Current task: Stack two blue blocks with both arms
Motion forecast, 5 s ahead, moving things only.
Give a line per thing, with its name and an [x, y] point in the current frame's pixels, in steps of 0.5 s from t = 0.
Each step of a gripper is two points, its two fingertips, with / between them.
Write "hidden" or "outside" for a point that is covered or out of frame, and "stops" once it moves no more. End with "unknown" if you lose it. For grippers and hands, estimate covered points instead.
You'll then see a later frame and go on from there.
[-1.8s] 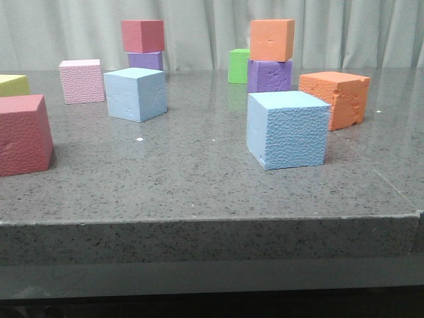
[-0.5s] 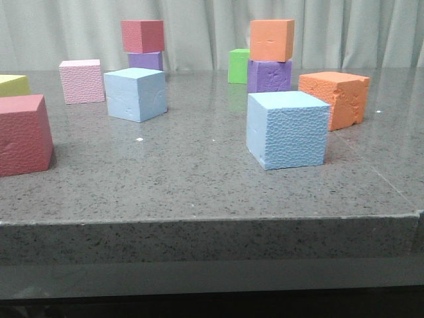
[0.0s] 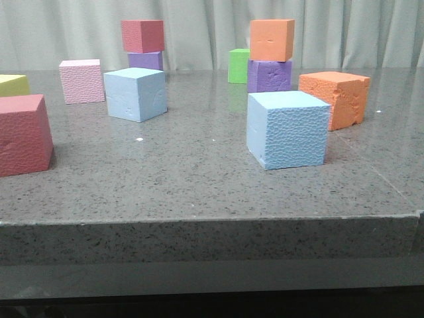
textured blue block: [287, 129] [287, 129] [287, 129] [287, 129] [287, 129] [287, 129] [284, 129] [281, 129] [253, 112] [209, 104] [196, 116]
robot's right gripper: outside outside outside outside outside outside/[365, 22] [249, 58]/[299, 84] [246, 78]/[284, 96] [227, 37]/[266, 61] [164, 45]/[208, 71] [160, 73]/[203, 96]

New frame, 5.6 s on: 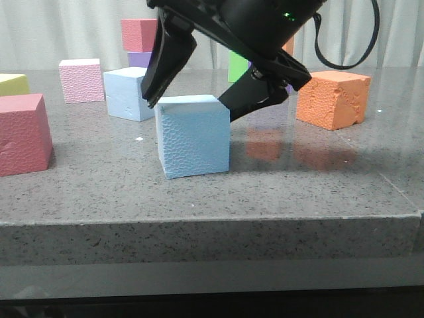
smooth blue block: [136, 94] [136, 94] [136, 94] [136, 94] [136, 94] [136, 94] [136, 94] [136, 94] [135, 85] [140, 57] [153, 51]
robot's left gripper: outside outside outside outside outside outside outside/[147, 1] [123, 41]/[163, 44] [131, 45]/[157, 46] outside outside
robot's right gripper: [149, 70]/[204, 100] [200, 3]/[239, 34] outside outside outside outside outside outside stops

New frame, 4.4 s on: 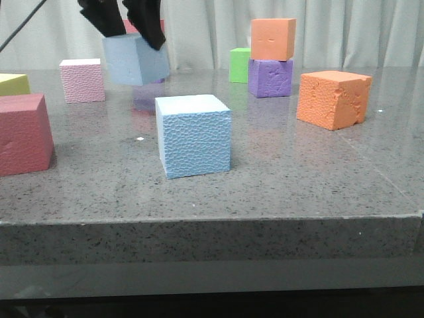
smooth blue block: [136, 59] [150, 53] [164, 46] [176, 46] [184, 69] stops
robot's left gripper: [133, 8]/[157, 8] outside outside outside outside outside outside outside outside outside outside

